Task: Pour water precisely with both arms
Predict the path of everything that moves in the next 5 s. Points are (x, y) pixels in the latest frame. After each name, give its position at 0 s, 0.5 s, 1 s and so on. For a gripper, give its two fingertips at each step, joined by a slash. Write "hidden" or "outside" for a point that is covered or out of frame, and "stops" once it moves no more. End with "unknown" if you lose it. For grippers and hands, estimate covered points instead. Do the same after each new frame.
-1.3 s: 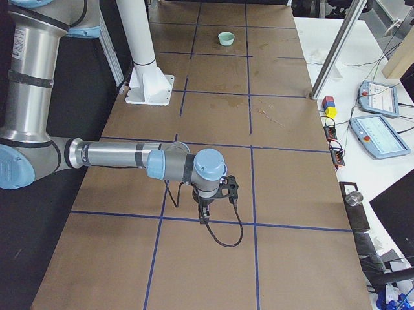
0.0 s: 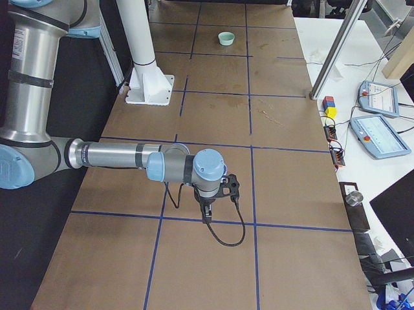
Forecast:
pale green bowl: (226, 39) (226, 39) (226, 39) (226, 39) (226, 39) (228, 43) (232, 48) (232, 60) (225, 83) (224, 88) (223, 90)
robot's left gripper: outside outside/(233, 4) (230, 14)/(229, 18) (227, 27)/(227, 32) (225, 33)/(225, 37) (225, 37)/(225, 37) (231, 41)/(231, 41) (234, 58)/(234, 58) (224, 79)/(224, 79) (222, 85)/(223, 86) (222, 81)/(224, 86)
robot's right gripper: (204, 196)/(206, 219) (210, 196)/(214, 218) (211, 194)/(216, 216) stops

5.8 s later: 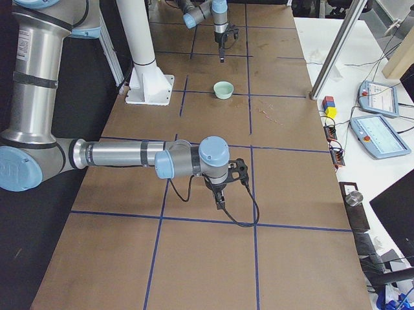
robot's right gripper: (216, 174)/(220, 195) (217, 147)/(218, 166) (209, 145)/(209, 163) (206, 157)/(206, 173) (207, 169)/(207, 185) (215, 170)/(214, 186) (218, 167)/(216, 183) (220, 166)/(219, 182) (222, 164)/(221, 180) stops

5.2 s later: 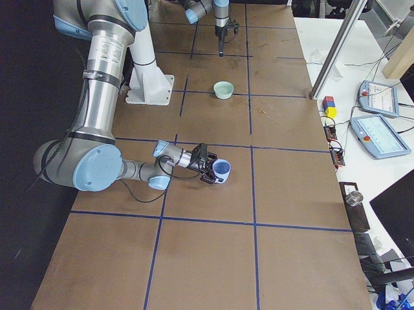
light blue cup: (221, 171) (223, 163) (226, 149) (229, 132) (231, 116) (230, 105) (229, 94) (229, 88) (229, 86) stops
robot's right gripper: (225, 165)/(224, 180) (227, 160)/(226, 173) (228, 147)/(229, 160) (230, 130)/(233, 140) (233, 112)/(236, 119) (231, 96)/(234, 101) (230, 91)/(233, 92) (229, 89)/(232, 88) (229, 89)/(233, 86) stops

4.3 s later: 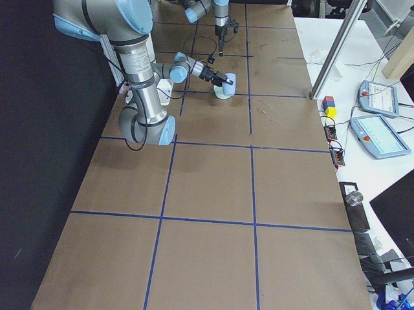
light blue cup: (229, 85) (229, 85) (229, 85) (229, 85) (229, 85) (229, 83) (229, 80) (230, 77) (232, 79) (237, 84) (240, 92)
robot's right gripper: (230, 88)/(233, 85) (230, 88)/(233, 85) (230, 88)/(233, 84) (230, 88)/(233, 84) (230, 88)/(233, 84) (230, 88)/(233, 84) (230, 87)/(233, 83) (230, 82)/(234, 79) (232, 73)/(235, 75) (238, 77)/(240, 81) (242, 91)/(243, 98)

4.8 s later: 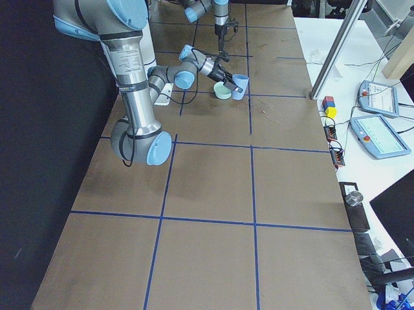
light blue cup: (239, 87) (240, 104) (241, 120) (242, 138) (244, 155) (244, 160) (243, 165) (243, 169) stops
robot's right gripper: (241, 86)/(242, 92) (242, 102)/(242, 110) (241, 120)/(241, 130) (244, 133)/(245, 145) (246, 151)/(246, 164) (246, 163)/(246, 176) (246, 164)/(245, 178) (245, 164)/(245, 178) (245, 163)/(245, 178) (244, 163)/(244, 179) (239, 162)/(239, 179)

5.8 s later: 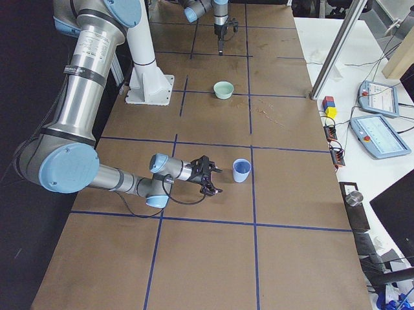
robot's left gripper: (222, 49)/(221, 56) (221, 50)/(221, 57) (221, 50)/(221, 57) (220, 52)/(220, 58) (219, 52)/(219, 59) (220, 54)/(220, 61) (223, 67)/(225, 73) (223, 79)/(227, 85) (222, 83)/(225, 88) (223, 86)/(223, 87) (225, 84)/(225, 84)
robot's right gripper: (222, 173)/(222, 191) (219, 178)/(221, 196) (221, 187)/(223, 207) (221, 196)/(225, 218) (219, 204)/(222, 227) (212, 205)/(215, 228) (209, 204)/(212, 229) stops

